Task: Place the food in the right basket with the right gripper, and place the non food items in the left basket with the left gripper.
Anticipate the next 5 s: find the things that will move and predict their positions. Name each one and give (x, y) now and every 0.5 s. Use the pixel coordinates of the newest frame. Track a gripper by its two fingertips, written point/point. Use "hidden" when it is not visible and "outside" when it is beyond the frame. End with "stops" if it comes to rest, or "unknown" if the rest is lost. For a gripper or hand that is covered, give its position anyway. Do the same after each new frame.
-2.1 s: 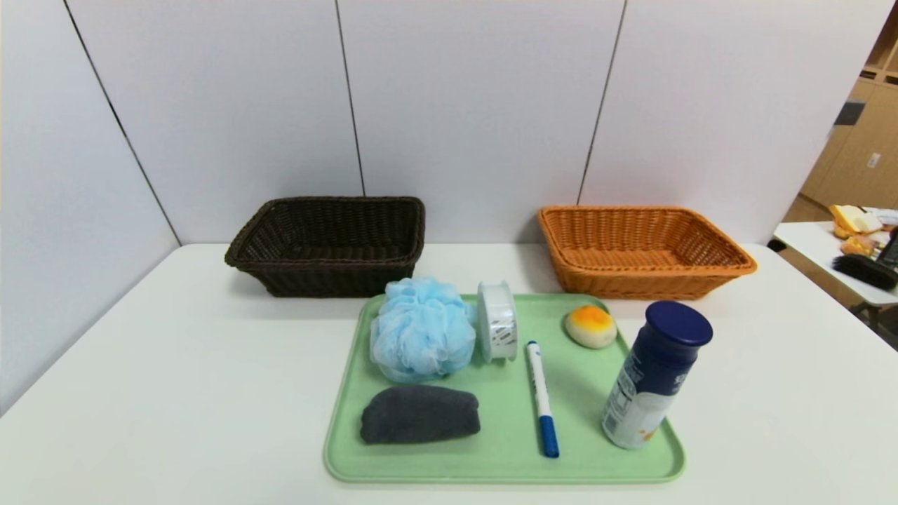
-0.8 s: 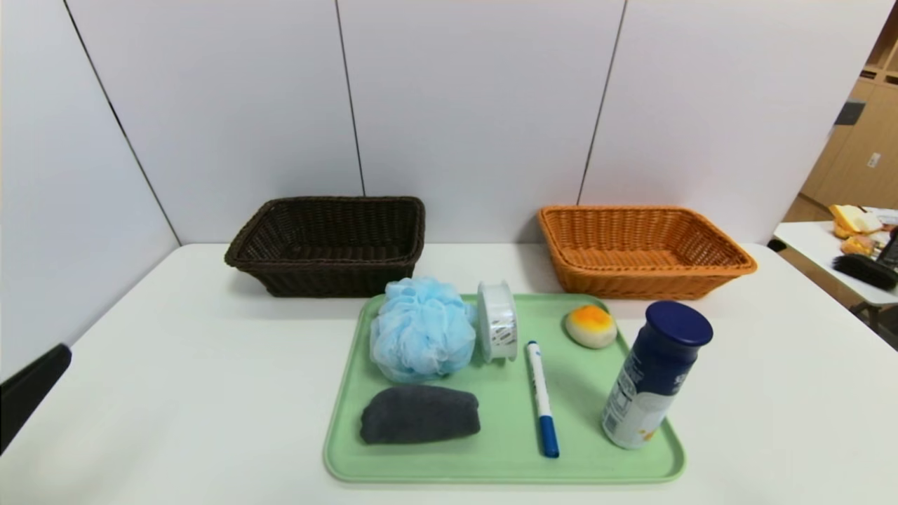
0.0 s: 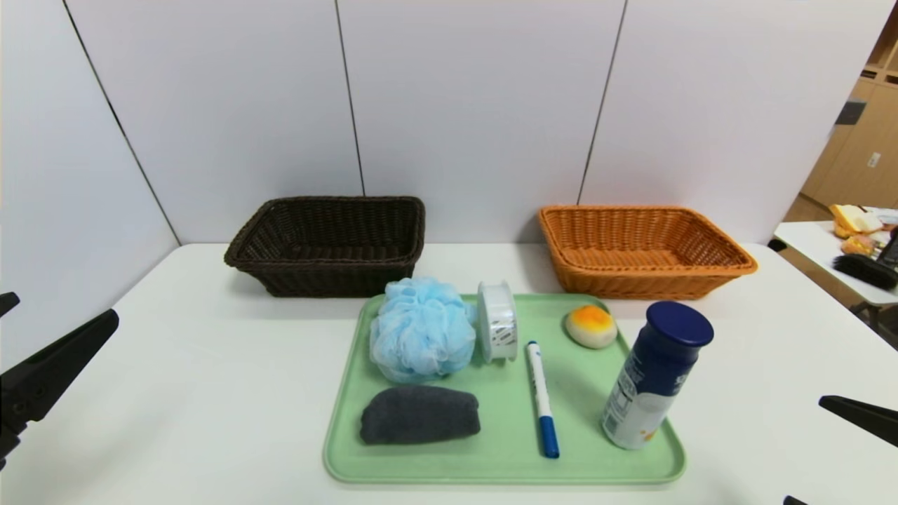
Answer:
blue and white bottle: (654, 376) (655, 376) (656, 376) (652, 376) (678, 284) (702, 195) (689, 201) (676, 208) (666, 219) stops
robot's left gripper: (16, 310)/(108, 324) (13, 318)/(105, 332) (11, 316)/(103, 331) (12, 316)/(104, 331) (10, 317)/(102, 331) outside/(93, 329) outside/(88, 326) stops
robot's right gripper: (788, 495)/(819, 404) (712, 439)/(741, 368) (629, 386)/(660, 330) (618, 367)/(632, 343) (635, 260)/(647, 245) (724, 120)/(746, 120) (689, 166)/(712, 165) (659, 186)/(681, 184) (651, 196)/(678, 194) (648, 195)/(690, 190) (684, 181)/(739, 174)

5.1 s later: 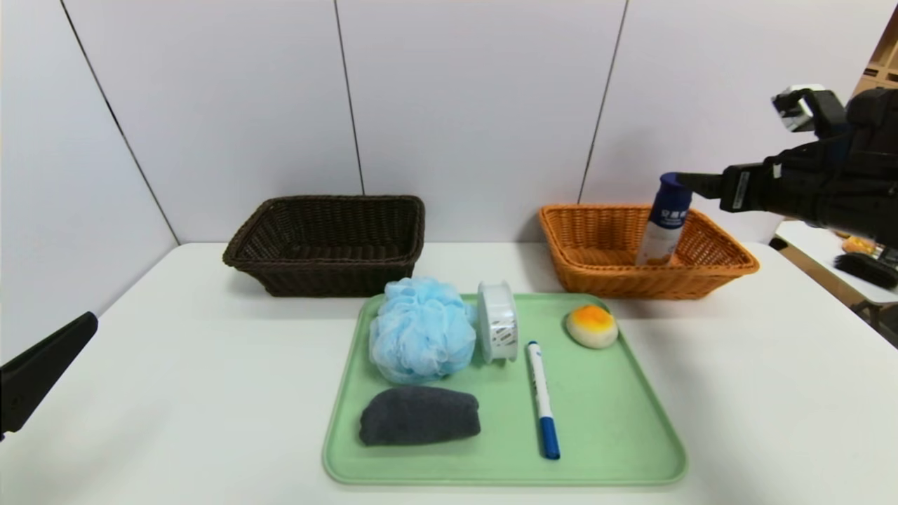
orange-topped bun: (591, 325) (591, 325) (591, 325) (591, 325) (591, 325) (594, 320) (594, 315) (592, 312) (585, 295) (576, 274) (610, 173)
robot's left gripper: outside/(87, 325) outside/(89, 325) (1, 309)/(95, 322) (8, 307)/(101, 320) (13, 305)/(105, 318) (14, 308)/(107, 320) (24, 306)/(116, 317) (29, 308)/(120, 318) (30, 310)/(121, 321) stops
robot's right gripper: (688, 174)/(746, 168) (653, 138)/(714, 124) (617, 250)/(674, 238) (579, 312)/(637, 299) (565, 319)/(621, 306) (558, 327)/(611, 314) (558, 328)/(610, 314) (564, 320)/(595, 312) (579, 317)/(582, 316) (578, 276)/(581, 275) (609, 176)/(612, 176)

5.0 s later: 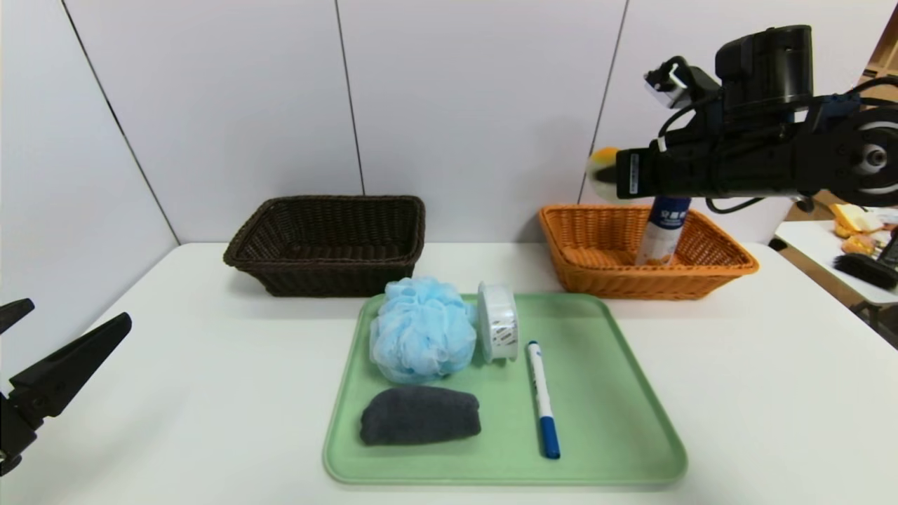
orange-topped bun: (610, 173) (602, 209) (593, 236) (589, 243) hidden (579, 251) stops
robot's right gripper: (609, 176)/(612, 176) (596, 214)/(599, 214) (592, 239)/(595, 239) (592, 246)/(595, 245) (595, 246)/(597, 245) (581, 248)/(613, 241) (565, 220)/(613, 209) (549, 271)/(610, 253) (551, 361)/(616, 340) (521, 395)/(583, 368) (535, 389)/(562, 377)

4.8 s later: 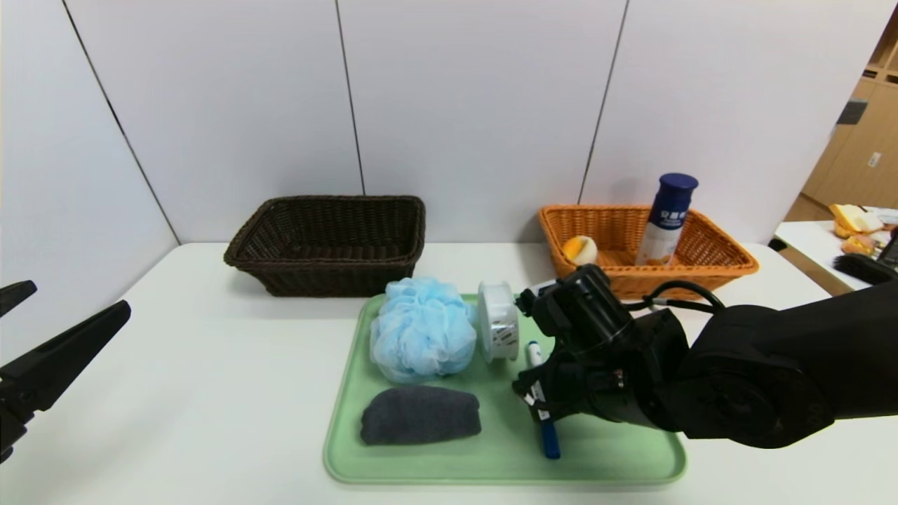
white marker with blue cap: (543, 400) (558, 397) (545, 297) (530, 189) (431, 181) hidden hidden (370, 258) stops
robot's right gripper: (527, 388)/(565, 372) (549, 383)/(554, 381) (555, 309)/(561, 307) (522, 169)/(528, 167) (411, 161)/(417, 158) (376, 203)/(381, 201) (384, 214)/(389, 211) (375, 208)/(406, 191) (379, 193)/(428, 168) (446, 117)/(510, 92) (511, 191)/(584, 178)

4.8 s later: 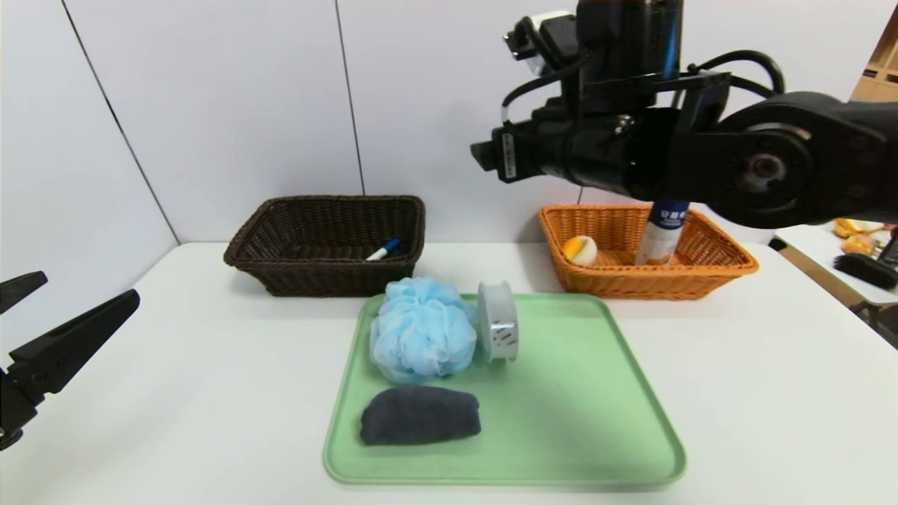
white marker with blue cap: (370, 258) (370, 258) (370, 258) (370, 258) (370, 258) (370, 258) (370, 258) (370, 258) (367, 257) (340, 249) (334, 245)
white tape spool: (498, 321) (498, 321) (498, 321) (500, 321) (498, 308) (480, 257) (463, 205) (429, 184) (390, 205) (377, 240) (365, 252)
robot's left gripper: (45, 287)/(129, 302) (44, 293)/(129, 309) (45, 297)/(130, 312) (44, 296)/(129, 312) (44, 297)/(129, 312) (47, 301)/(132, 316) (49, 302)/(133, 317) (52, 308)/(136, 323) (57, 315)/(140, 331) stops
robot's right gripper: (488, 151)/(557, 132) (506, 242)/(583, 235) (479, 291)/(551, 286) (476, 310)/(545, 306) (492, 309)/(524, 307) (499, 297)/(520, 295) (479, 208)/(502, 205) (417, 176)/(438, 171) (392, 201)/(411, 194) (390, 209)/(421, 198) (383, 195)/(432, 177)

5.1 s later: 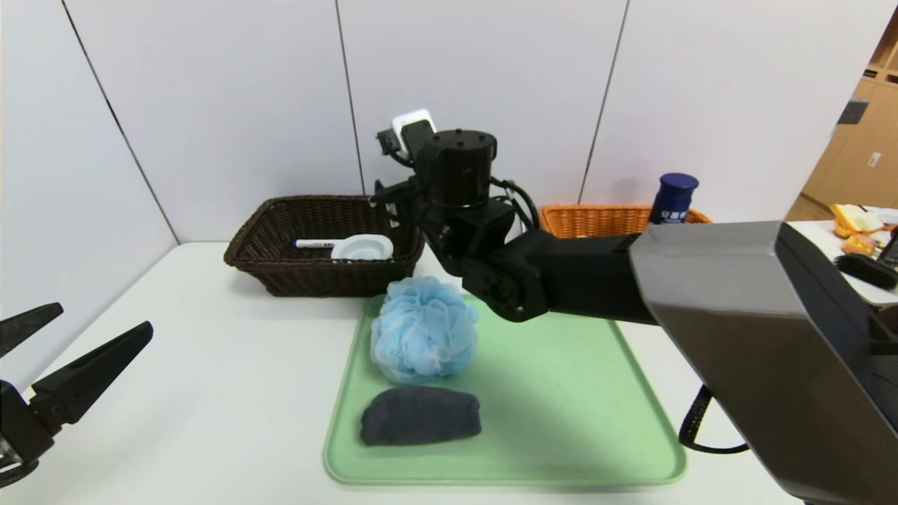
light blue bath pouf: (424, 331) (424, 331) (424, 331) (424, 331) (424, 331) (424, 331) (426, 325) (429, 319) (437, 307) (463, 279) (415, 208)
robot's left gripper: (60, 318)/(143, 332) (58, 312)/(141, 327) (66, 300)/(147, 315) (113, 267)/(188, 282) (259, 252)/(318, 273) (336, 297)/(390, 320) (381, 315)/(432, 339) (395, 321)/(424, 336) (413, 328)/(415, 329) (434, 318)/(435, 319) (404, 209)/(405, 209)
robot's right gripper: (387, 180)/(440, 161) (499, 79)/(566, 61) (660, 67)/(748, 50) (721, 207)/(811, 204) (740, 254)/(832, 254) (746, 254)/(839, 255) (747, 256)/(840, 257) (741, 259)/(832, 260) (743, 261)/(834, 263) (746, 263)/(837, 265) (736, 270)/(824, 271)

